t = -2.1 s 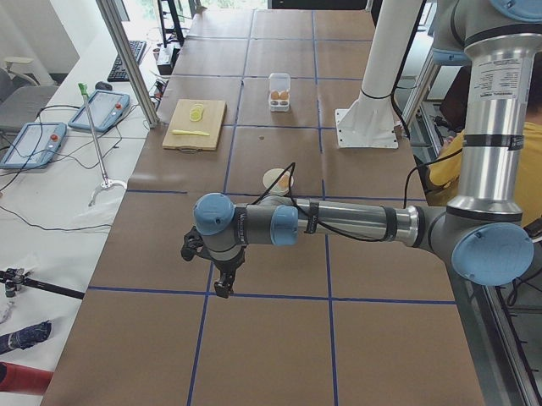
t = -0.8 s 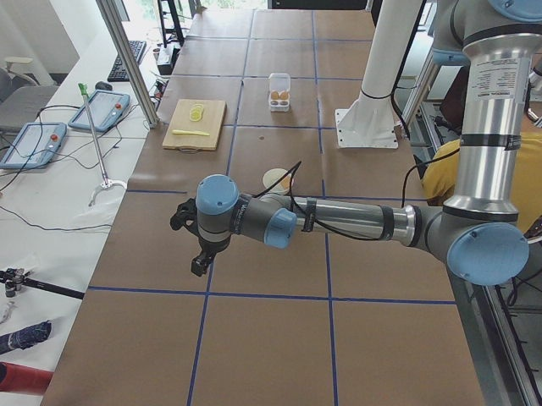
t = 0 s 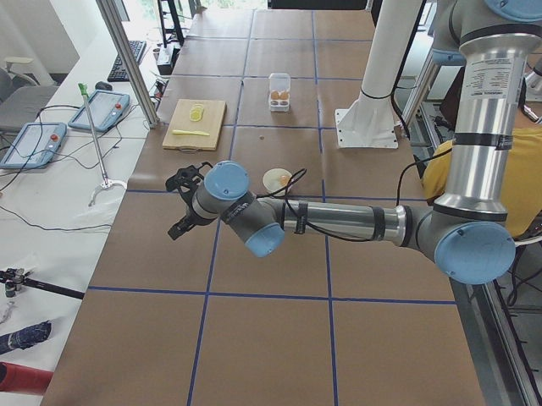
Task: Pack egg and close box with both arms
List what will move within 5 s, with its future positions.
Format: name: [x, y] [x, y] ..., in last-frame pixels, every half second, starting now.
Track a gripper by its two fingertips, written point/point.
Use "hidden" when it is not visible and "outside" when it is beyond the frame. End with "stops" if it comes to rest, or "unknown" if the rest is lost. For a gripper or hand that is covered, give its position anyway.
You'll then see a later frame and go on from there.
robot's left gripper: [177, 236]/[202, 218] [202, 197]/[223, 181] [225, 181]/[244, 168] [249, 175]/[265, 166] [261, 181]/[275, 173] [265, 184]/[279, 176] [268, 185]/[282, 177] [270, 185]/[284, 177] stops

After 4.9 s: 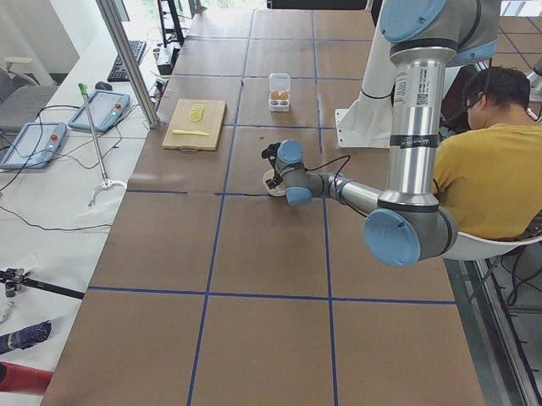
brown egg: [284, 181] [281, 179] [273, 160] hidden hidden hidden [285, 98] [285, 100] [285, 101] [285, 101] hidden
robot's left gripper: [273, 187]/[286, 179] [275, 183]/[284, 178] [268, 164]/[277, 160] [256, 122]/[266, 119] [264, 90]/[273, 88] [274, 85]/[282, 83] [276, 92]/[285, 90] [278, 94]/[287, 92] [276, 94]/[287, 91] [268, 92]/[283, 87] [247, 100]/[265, 94]

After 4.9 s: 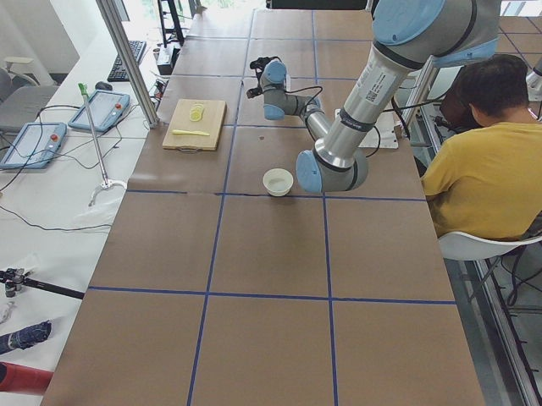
robot's left gripper: [251, 98]/[268, 92] [208, 124]/[230, 121] [169, 194]/[194, 185] [185, 282]/[206, 261] [225, 307]/[236, 277] [222, 300]/[233, 269] [213, 292]/[226, 262] [211, 289]/[224, 259] stops
robot's right gripper: [268, 9]/[268, 5] [268, 10]/[268, 5] [269, 10]/[269, 5] [269, 10]/[269, 6] [268, 10]/[268, 5] [268, 10]/[267, 5] [271, 29]/[271, 26] [274, 55]/[274, 55] [274, 80]/[274, 80] [273, 84]/[274, 84] [263, 71]/[265, 68]

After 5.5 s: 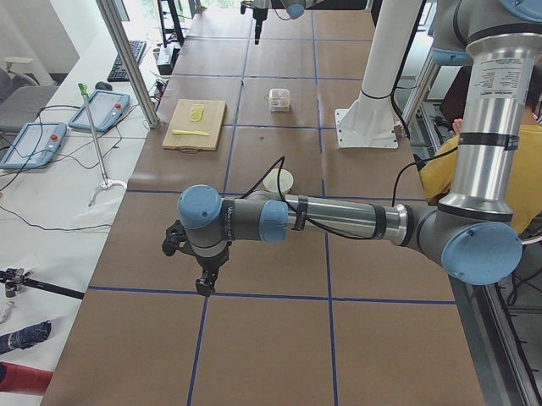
robot's left gripper: [211, 290]/[224, 260] [215, 292]/[227, 263] [217, 294]/[229, 264] stops
robot's right gripper: [257, 47]/[258, 39] [265, 16]/[262, 6] [284, 11]/[283, 2] [287, 13]/[286, 5] [286, 13]/[285, 5] [286, 13]/[285, 5] [286, 13]/[285, 5] [286, 13]/[285, 5] [286, 13]/[285, 5] [283, 12]/[282, 4] [277, 11]/[276, 3]

